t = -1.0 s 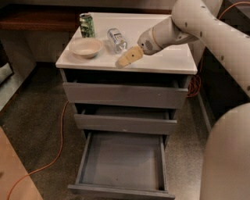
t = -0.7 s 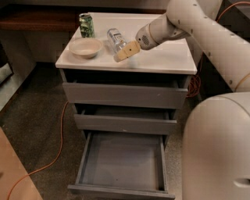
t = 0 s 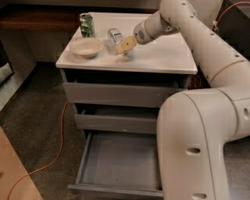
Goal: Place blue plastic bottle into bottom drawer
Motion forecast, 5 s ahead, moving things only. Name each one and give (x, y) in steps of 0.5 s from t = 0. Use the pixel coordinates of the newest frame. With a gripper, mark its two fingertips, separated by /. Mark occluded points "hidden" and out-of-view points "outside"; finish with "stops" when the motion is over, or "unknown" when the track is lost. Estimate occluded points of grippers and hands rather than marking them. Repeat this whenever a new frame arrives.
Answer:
clear plastic bottle with blue label: (118, 41) (116, 42) (115, 42) (116, 41) (122, 35) (124, 40) (118, 58) (114, 71) (109, 91) (109, 103) (109, 110)
robot gripper with tan fingers: (115, 52)/(118, 42) (114, 52)/(117, 43) (113, 52)/(117, 44) (114, 50)/(119, 43) (123, 45)/(127, 39) (126, 53)/(130, 45) (123, 72)/(127, 64) (122, 84)/(125, 75) (118, 102)/(120, 91) (118, 112)/(119, 101) (118, 119)/(119, 108)

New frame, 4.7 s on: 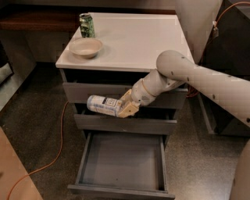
clear plastic bottle with blue label: (109, 107) (110, 112) (117, 120) (125, 127) (130, 133) (134, 139) (134, 142) (133, 143) (129, 146) (124, 153) (121, 157)
robot gripper with tan fingers: (118, 116)/(119, 105) (118, 121)/(119, 110) (125, 128)/(125, 117) (134, 135)/(133, 125) (139, 140)/(137, 130) (143, 146)/(141, 136) (142, 148)/(140, 139) (141, 149)/(139, 140) (136, 152)/(134, 143) (132, 158)/(130, 150) (129, 162)/(128, 154)

